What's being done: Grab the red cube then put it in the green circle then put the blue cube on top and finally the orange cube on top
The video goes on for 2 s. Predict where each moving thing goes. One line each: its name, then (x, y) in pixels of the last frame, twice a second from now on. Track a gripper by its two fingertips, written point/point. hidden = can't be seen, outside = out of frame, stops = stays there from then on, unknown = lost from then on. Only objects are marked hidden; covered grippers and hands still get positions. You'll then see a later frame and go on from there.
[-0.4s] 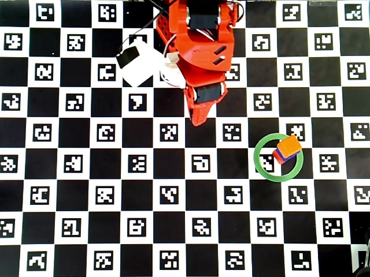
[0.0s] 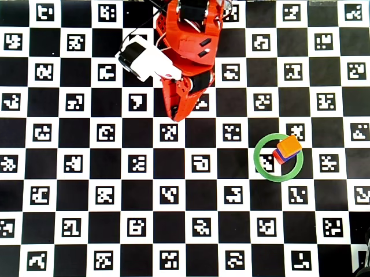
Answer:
red robot gripper: (174, 121)/(177, 121) (165, 119)/(169, 119) (177, 111)/(181, 111) (180, 105)/(184, 105) (181, 103)/(184, 104)

